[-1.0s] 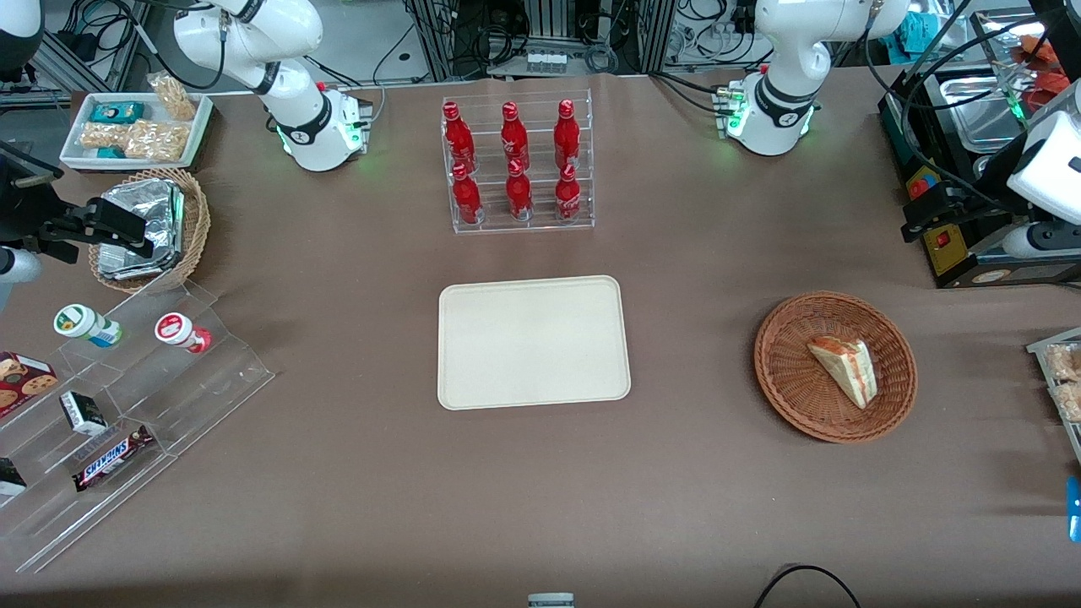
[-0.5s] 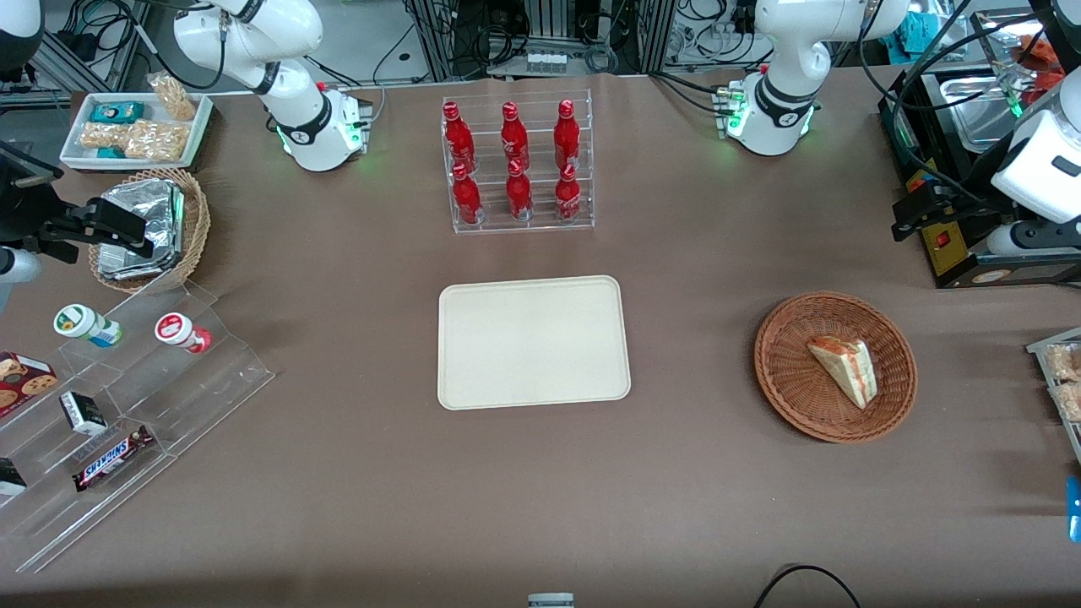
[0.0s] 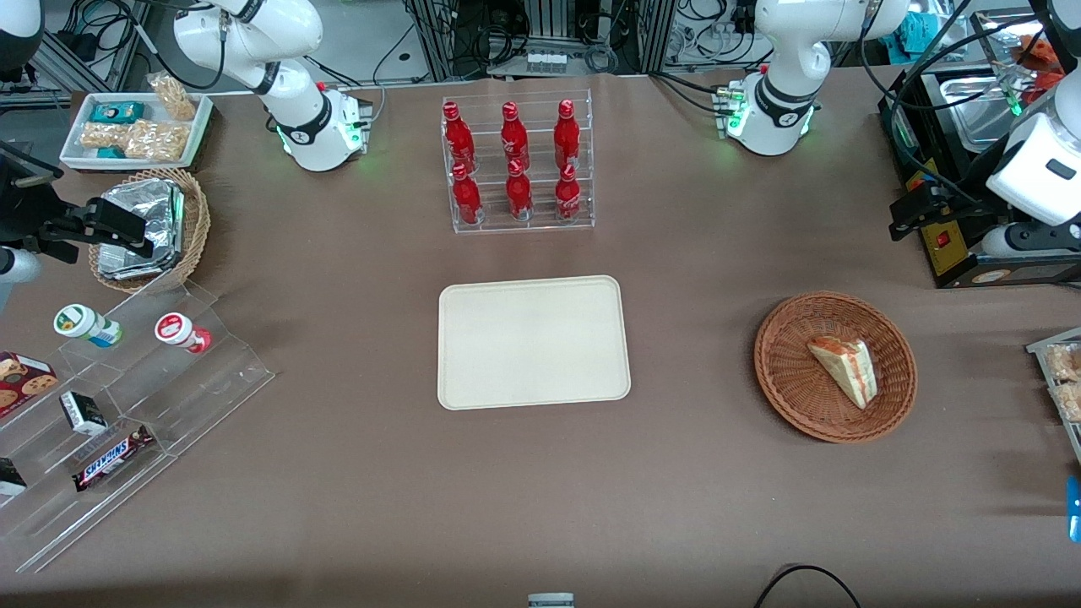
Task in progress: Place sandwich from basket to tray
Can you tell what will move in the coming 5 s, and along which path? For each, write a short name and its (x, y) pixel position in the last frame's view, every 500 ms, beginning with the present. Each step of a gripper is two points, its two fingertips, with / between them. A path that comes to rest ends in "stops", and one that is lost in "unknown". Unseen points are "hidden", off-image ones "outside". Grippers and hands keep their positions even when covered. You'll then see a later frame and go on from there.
triangular sandwich: (846, 368) (846, 368) (846, 368) (846, 368) (844, 367) (821, 359) (728, 355) (602, 347) (529, 341) stops
gripper: (894, 235)/(964, 231) (879, 244)/(944, 240) (853, 311)/(907, 305) (848, 351)/(890, 331) (832, 375)/(861, 351) (840, 349)/(848, 344) (735, 339)/(743, 339) (588, 330)/(596, 328) (522, 326)/(529, 326) (510, 330)/(532, 328) (540, 319)/(591, 307)

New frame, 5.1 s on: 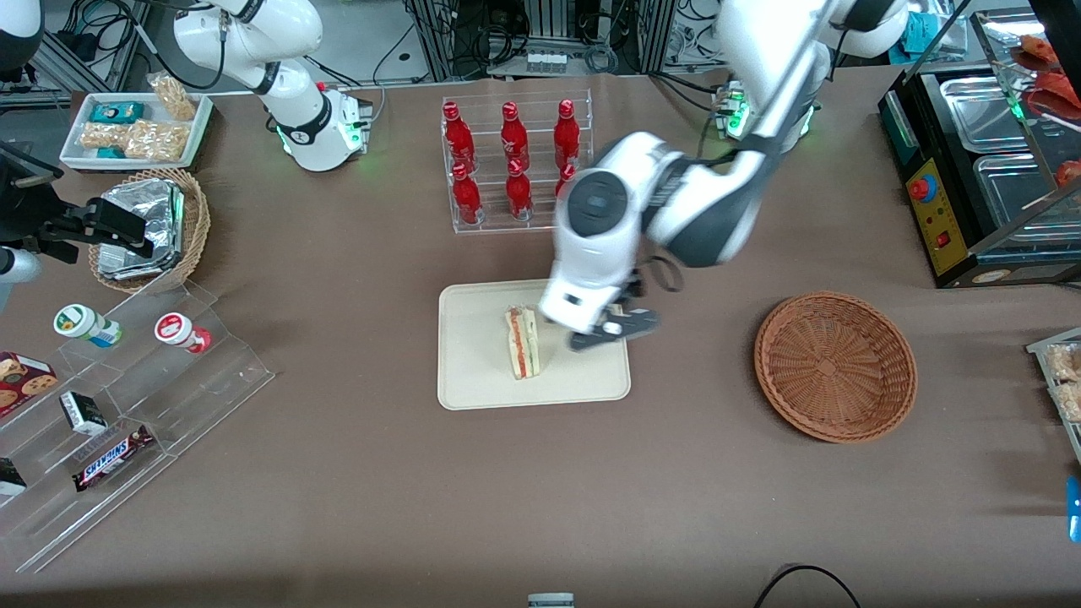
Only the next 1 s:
gripper: (569, 320)/(620, 305) (693, 328)/(747, 316) (812, 276)/(875, 274)

